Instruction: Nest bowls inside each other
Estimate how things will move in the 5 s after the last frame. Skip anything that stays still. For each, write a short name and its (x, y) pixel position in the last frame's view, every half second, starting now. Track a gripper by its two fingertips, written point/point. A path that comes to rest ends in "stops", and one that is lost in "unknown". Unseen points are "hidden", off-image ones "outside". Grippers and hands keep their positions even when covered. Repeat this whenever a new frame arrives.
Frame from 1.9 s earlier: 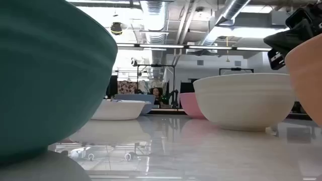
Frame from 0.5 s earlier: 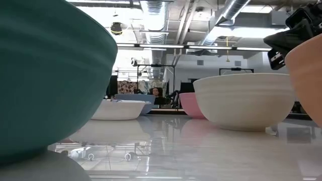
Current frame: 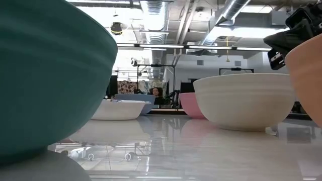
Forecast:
right gripper: (264, 40)/(265, 42) (264, 40)/(265, 42) (264, 40)/(265, 42) (265, 33)/(265, 35) (265, 29)/(265, 32) (266, 31)/(265, 34) (266, 34)/(264, 38) (266, 35)/(264, 38) (266, 35)/(264, 38) (266, 35)/(264, 38) (265, 26)/(264, 29)

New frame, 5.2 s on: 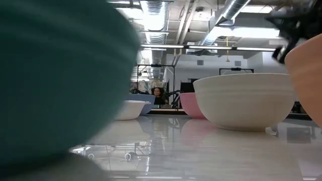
green bowl: (56, 76) (101, 83) stops
right gripper: (265, 18)/(265, 20) (254, 4)/(255, 6) outside outside outside outside outside outside outside outside outside

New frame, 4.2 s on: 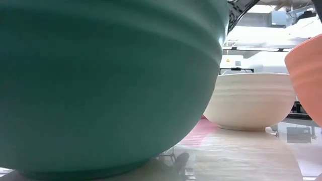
right gripper: outside outside outside outside outside outside outside outside (260, 16)/(263, 19) (257, 54)/(260, 56) (251, 82)/(254, 83)

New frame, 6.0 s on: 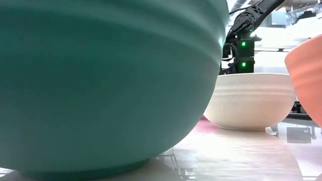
white paper bowl: hidden hidden hidden hidden hidden (235, 71) (217, 53) hidden hidden hidden hidden
right gripper: (242, 108)/(245, 108) (245, 110)/(247, 110) (247, 112)/(249, 112) (250, 115)/(252, 115) (243, 104)/(245, 104) (231, 71)/(233, 71) (220, 48)/(222, 49) outside outside outside outside

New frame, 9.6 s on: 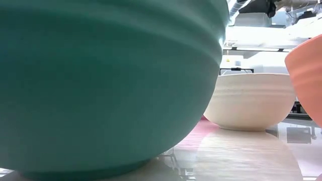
right gripper: (237, 1)/(238, 12) (237, 2)/(239, 12) (234, 4)/(236, 15) (233, 6)/(235, 16) (238, 19)/(241, 29) (240, 39)/(243, 47) (243, 55)/(246, 60) (246, 58)/(247, 63) (264, 68)/(267, 69) (278, 47)/(279, 51) (298, 42)/(300, 46)

